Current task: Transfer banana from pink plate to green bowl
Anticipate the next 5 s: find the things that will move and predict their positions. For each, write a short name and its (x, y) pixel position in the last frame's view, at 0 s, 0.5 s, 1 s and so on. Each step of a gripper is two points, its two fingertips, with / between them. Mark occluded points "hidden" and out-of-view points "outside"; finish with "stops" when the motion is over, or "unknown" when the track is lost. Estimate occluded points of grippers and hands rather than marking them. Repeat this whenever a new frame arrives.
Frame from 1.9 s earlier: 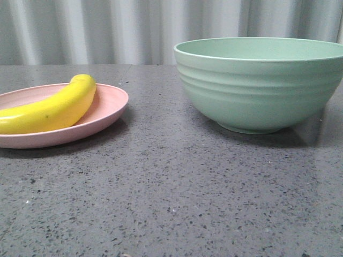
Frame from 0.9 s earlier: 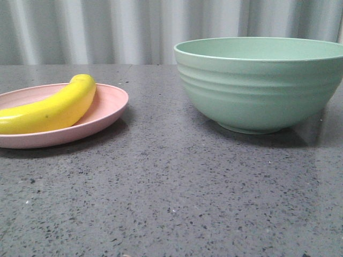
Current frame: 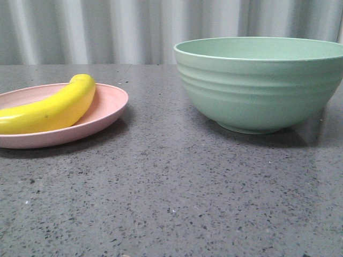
yellow banana: (48, 111) (48, 111) (48, 111) (48, 111) (48, 111) (48, 111) (49, 111) (44, 110) (35, 108) (65, 90) (95, 72)
left gripper: outside outside outside outside outside outside (39, 73)/(20, 70) (52, 121)/(30, 111) (52, 123)/(29, 112) (88, 104)/(65, 95) (124, 85)/(101, 78)

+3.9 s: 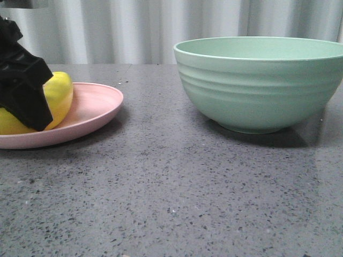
yellow banana: (30, 111) (60, 93) (90, 75) (120, 57) (120, 58) (150, 33) (181, 8) (237, 29) (267, 62) (272, 71) (272, 72)
left gripper: (46, 126)/(23, 115) (82, 107)/(58, 98) (118, 89)/(94, 81) (154, 70)/(130, 63) (154, 71)/(130, 64) outside outside outside outside outside outside
right gripper: outside outside outside (229, 17)/(192, 2) (205, 34)/(164, 14) outside outside outside outside outside outside

